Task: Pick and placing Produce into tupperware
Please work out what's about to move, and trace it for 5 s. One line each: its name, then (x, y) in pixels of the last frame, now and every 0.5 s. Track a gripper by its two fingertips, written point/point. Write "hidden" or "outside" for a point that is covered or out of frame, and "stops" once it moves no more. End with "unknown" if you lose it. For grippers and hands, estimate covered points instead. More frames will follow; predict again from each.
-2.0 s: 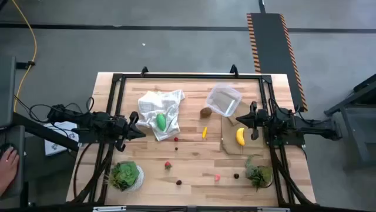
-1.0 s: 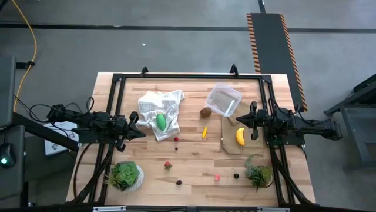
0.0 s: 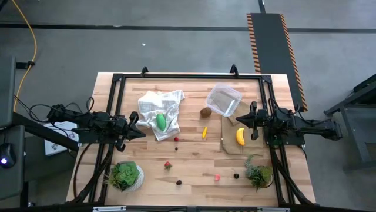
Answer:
robot's right gripper: (235, 119)/(235, 119) (235, 119)/(235, 119) (236, 117)/(236, 117) (267, 92)/(267, 92) (247, 90)/(247, 90) (246, 115)/(246, 115) (241, 118)/(241, 118) (239, 130)/(246, 129) (237, 137)/(244, 136) (237, 136)/(245, 135) (234, 138)/(242, 137)

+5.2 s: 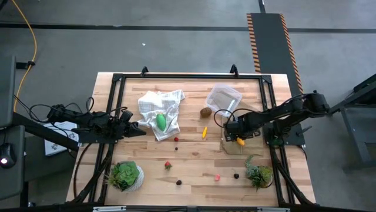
yellow toy banana: (240, 137) (240, 137) (229, 130) (218, 124) (210, 114) (211, 98) hidden hidden (234, 79) (231, 81) (226, 87)
robot's left gripper: (146, 134)/(146, 134) (146, 134)/(146, 134) (146, 134)/(146, 134) (146, 134)/(146, 134) (146, 134)/(146, 134) (146, 134)/(146, 134) (146, 134)/(146, 134) (147, 132)/(147, 132) (147, 128)/(147, 128) stops
robot's right gripper: (234, 139)/(242, 137) (235, 138)/(242, 137) (236, 138)/(241, 138) (224, 138)/(229, 136) (206, 117)/(210, 115) (214, 98)/(218, 97) (221, 95)/(225, 93) (229, 90)/(233, 87) (232, 86)/(235, 83) (231, 90)/(233, 86) (223, 90)/(225, 86)

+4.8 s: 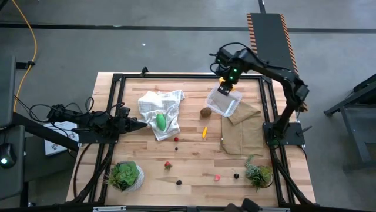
yellow toy banana: (226, 84) (226, 90) (223, 97) stops
robot's right gripper: (224, 90)/(227, 86) (224, 96)/(226, 93) (221, 103)/(224, 99) (223, 101)/(226, 98) (223, 101)/(226, 98) (222, 101)/(227, 97) (215, 93)/(219, 88) (197, 100)/(199, 94) (197, 113)/(196, 105) (196, 109)/(195, 101) (198, 111)/(197, 104)

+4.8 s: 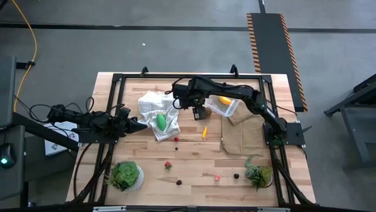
robot's right gripper: (198, 110)/(197, 103) (198, 113)/(196, 106) (199, 115)/(197, 108) (202, 118)/(201, 111) (203, 115)/(201, 109) (202, 116)/(201, 109) (201, 115)/(199, 108) (201, 115)/(198, 108) (202, 115)/(200, 107) (203, 117)/(201, 109) (206, 117)/(203, 109)

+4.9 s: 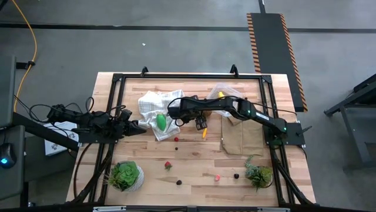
robot's right gripper: (204, 117)/(201, 109) (208, 117)/(205, 110) (208, 117)/(205, 110) (204, 117)/(201, 109) (203, 116)/(200, 108) (194, 120)/(194, 111) (194, 111)/(196, 103) (208, 114)/(212, 108) (220, 132)/(226, 129) (225, 130)/(231, 128) (226, 133)/(232, 132)

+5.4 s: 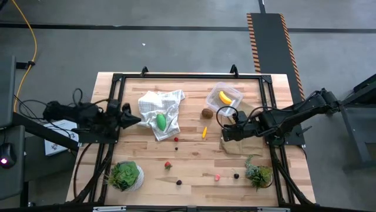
robot's left gripper: (142, 120)/(142, 120) (163, 120)/(163, 125) (183, 114)/(184, 122) (196, 114)/(198, 121) (193, 108)/(198, 114) (192, 109)/(200, 115) (195, 114)/(203, 120) (195, 106)/(204, 112) (198, 105)/(202, 117) (199, 111)/(198, 124) (200, 111)/(200, 123)
robot's right gripper: (225, 133)/(231, 132) (224, 134)/(230, 132) (225, 134)/(232, 131) (236, 137)/(243, 134) (243, 128)/(250, 126) (250, 119)/(256, 117) (252, 118)/(258, 115) (253, 120)/(259, 117) (253, 120)/(259, 117) (252, 120)/(258, 118) (250, 122)/(256, 120)

